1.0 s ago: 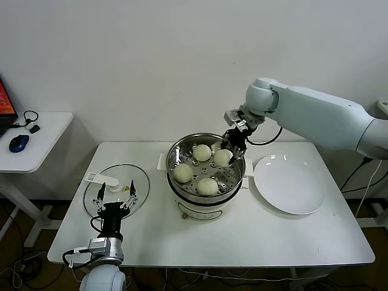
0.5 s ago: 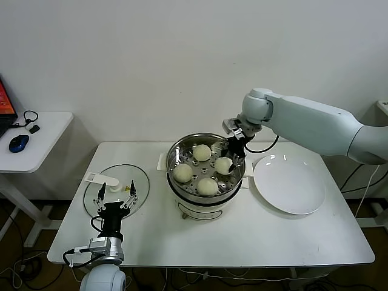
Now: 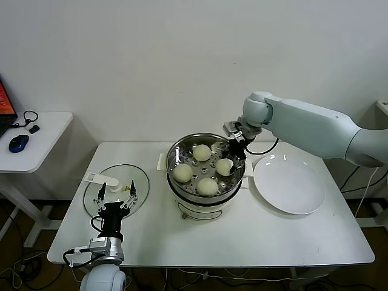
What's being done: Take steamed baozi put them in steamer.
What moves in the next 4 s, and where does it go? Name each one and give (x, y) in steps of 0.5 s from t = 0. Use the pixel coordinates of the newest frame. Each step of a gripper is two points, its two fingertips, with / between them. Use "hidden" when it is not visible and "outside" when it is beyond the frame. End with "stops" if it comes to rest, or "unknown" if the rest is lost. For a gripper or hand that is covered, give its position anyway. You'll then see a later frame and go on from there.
left gripper: (104, 182)/(132, 180) (104, 182)/(132, 180) (105, 181)/(132, 179) (105, 181)/(133, 179) (107, 183)/(135, 181) (106, 185)/(134, 183) (106, 186)/(134, 185) stops
right gripper: (222, 158)/(230, 173) (219, 156)/(231, 174) (216, 144)/(226, 163) (226, 126)/(228, 150) (251, 110)/(241, 133) (272, 129)/(255, 145) (286, 153)/(265, 162) (290, 178)/(268, 184) (292, 188)/(270, 193)

